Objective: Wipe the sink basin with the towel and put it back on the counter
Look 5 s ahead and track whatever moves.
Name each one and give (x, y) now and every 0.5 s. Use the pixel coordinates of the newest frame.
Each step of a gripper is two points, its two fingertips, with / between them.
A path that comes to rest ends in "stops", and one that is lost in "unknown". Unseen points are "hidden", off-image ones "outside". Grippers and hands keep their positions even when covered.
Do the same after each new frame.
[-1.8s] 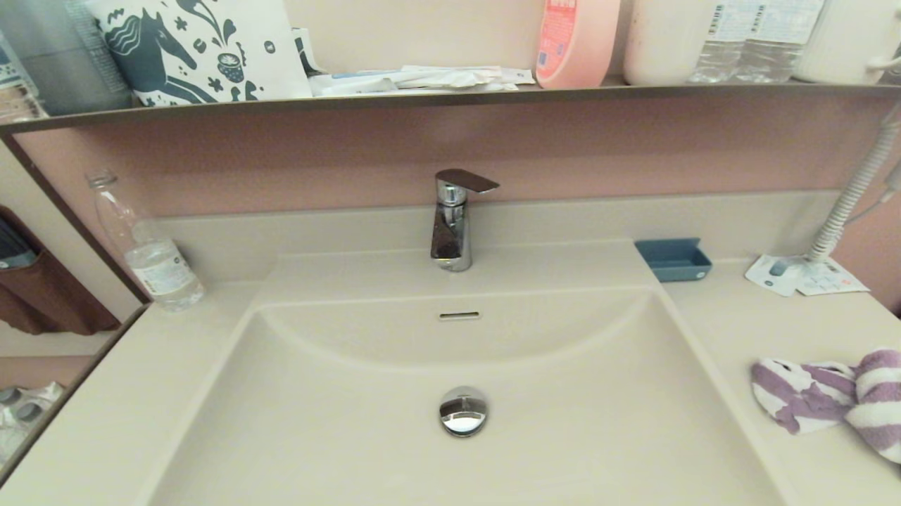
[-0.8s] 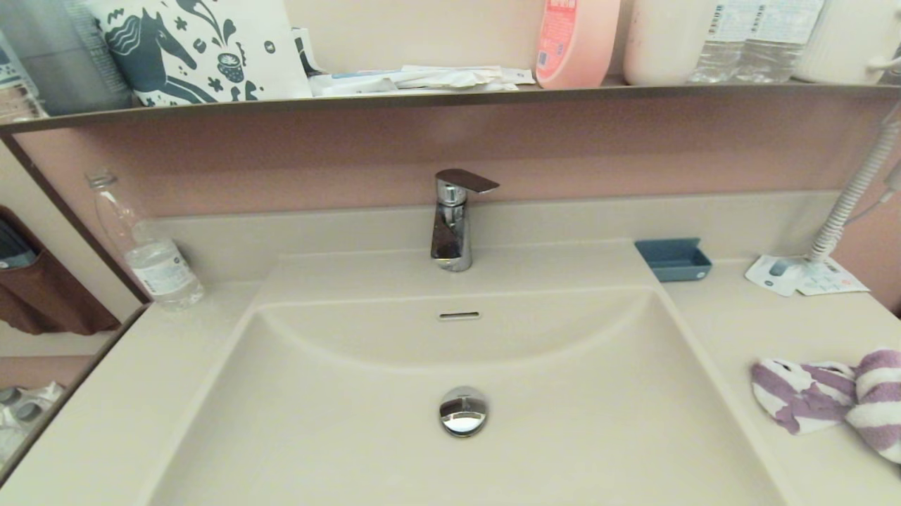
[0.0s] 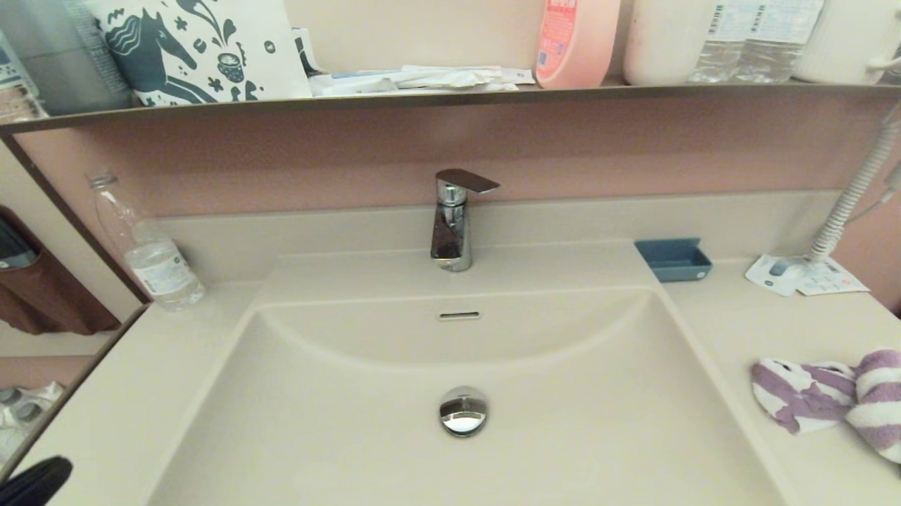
robot's left gripper: (65, 470)/(67, 471) (180, 258)/(181, 259) (335, 207)/(337, 207) (420, 211)/(421, 211) (456, 215)/(457, 215) (492, 211)/(493, 212) (512, 184)/(513, 185) (515, 186)/(517, 186) (523, 211)/(525, 211) (497, 199)/(499, 200) (486, 165)/(487, 165)

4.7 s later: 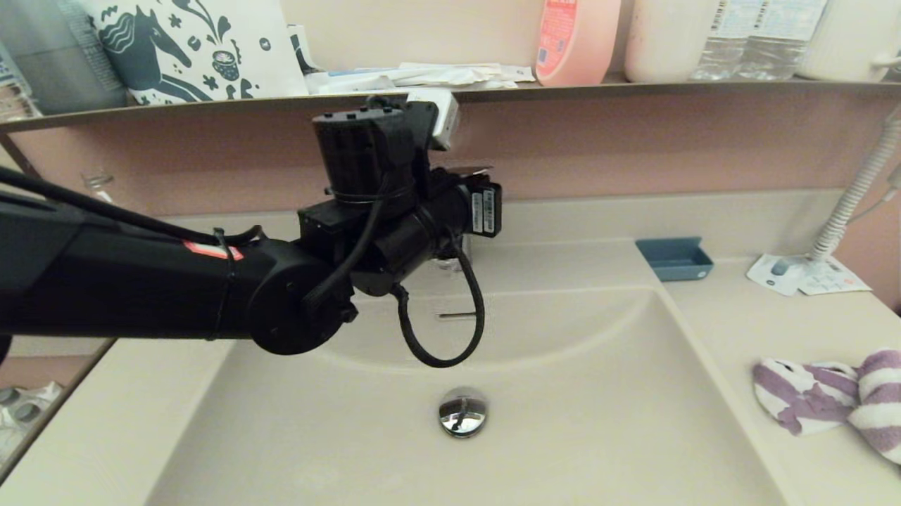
robot's left gripper: (488, 180)/(490, 180) (485, 163)/(487, 163) (464, 208)/(466, 208) (433, 180)/(434, 181) (429, 128)/(430, 129) (469, 130)/(470, 130) (498, 166)/(500, 167) (510, 200)/(511, 200) (512, 224)/(513, 224) (475, 312)/(476, 313) (346, 297)/(347, 298)

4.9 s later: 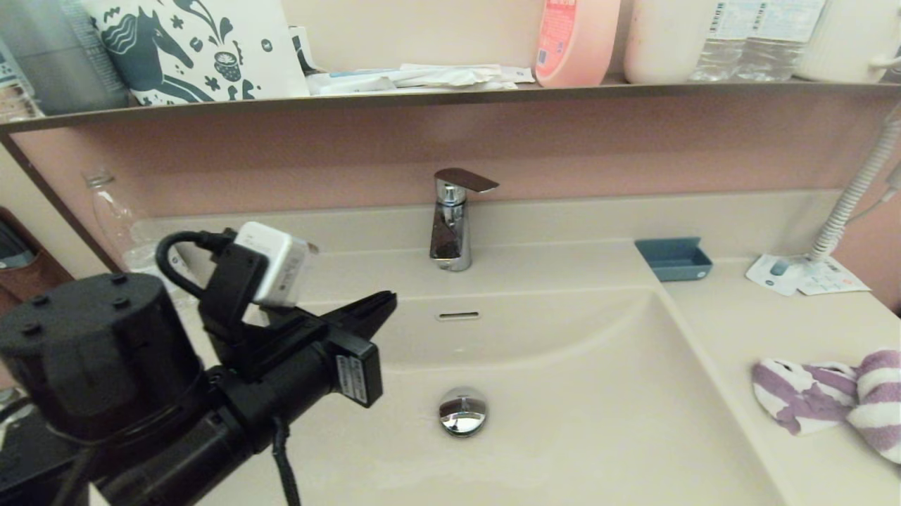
robot's left gripper: (395, 300)/(396, 301) (156, 263)/(158, 263) outside outside outside outside stops

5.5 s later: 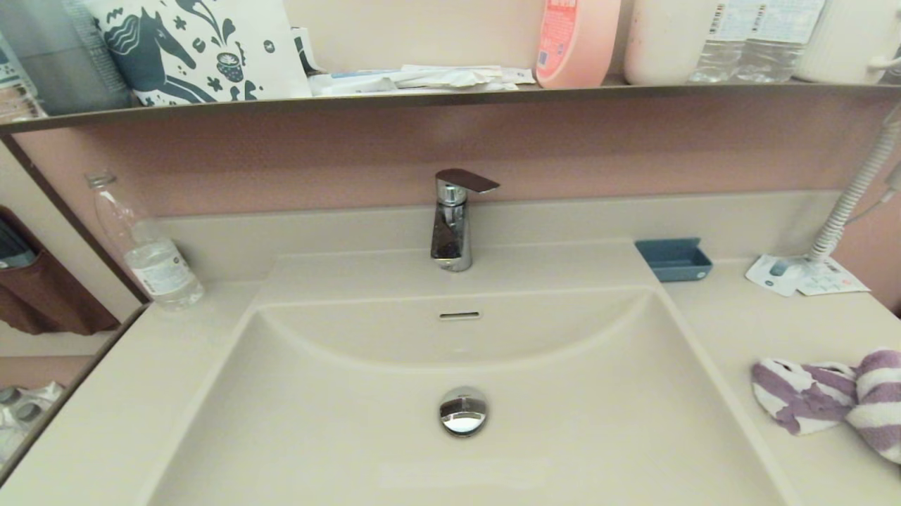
purple and white striped towel: (859, 403) (859, 403) (859, 403) (857, 404) (855, 406) (858, 401) (859, 391) (788, 340) (647, 283) (610, 411) (587, 463)
robot's right gripper: outside outside outside (863, 412)/outside (850, 418)/outside (885, 406)/(898, 405) outside (765, 310)/(775, 312) (618, 183)/(630, 193) (597, 349)/(611, 351) (609, 434)/(623, 435)

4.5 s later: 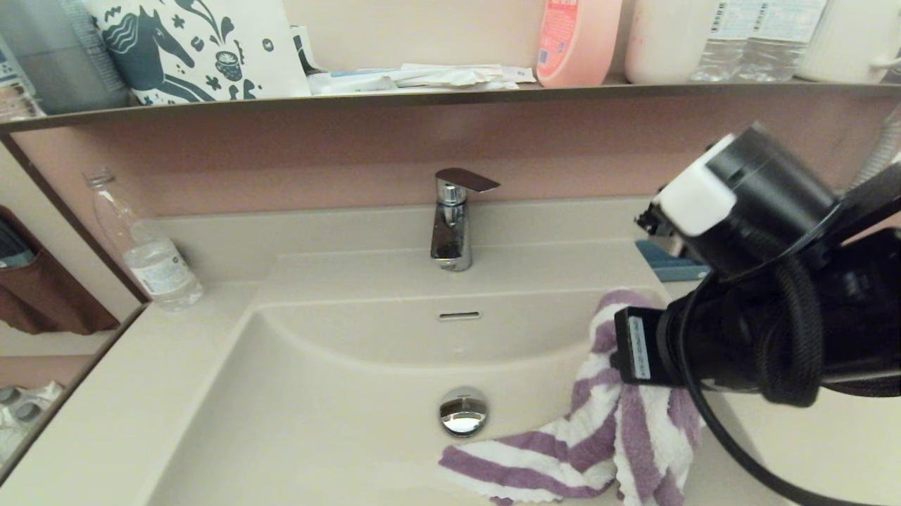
purple and white striped towel: (608, 422) (586, 467) (527, 481) (459, 490) (389, 489) (333, 475) (305, 458) (313, 444) (336, 430) (374, 414) (442, 389)
robot's right gripper: (602, 356)/(616, 358) (608, 440)/(621, 440) (549, 505)/(562, 505) outside outside/(416, 505) (344, 472)/(356, 470) (322, 433)/(333, 431) (355, 396)/(366, 394) (397, 378)/(407, 376) (457, 375)/(466, 374) (528, 371)/(537, 371)

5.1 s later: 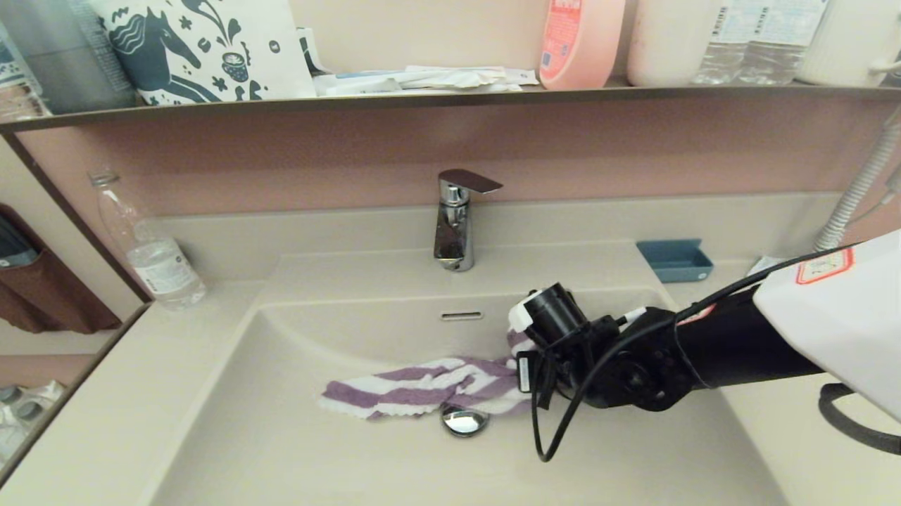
purple and white striped towel: (462, 382) (523, 412) (535, 448) (483, 452) (431, 459) (402, 458) (465, 427) (529, 399) (607, 413) (671, 412) (703, 392)
robot's right gripper: (542, 371)/(551, 371) (606, 422)/(617, 420) outside outside (375, 470)/(387, 465) (388, 398)/(398, 395) (462, 383)/(471, 381) (561, 386)/(571, 385) (633, 381)/(643, 381) (666, 369)/(678, 368) (671, 359)/(684, 359)

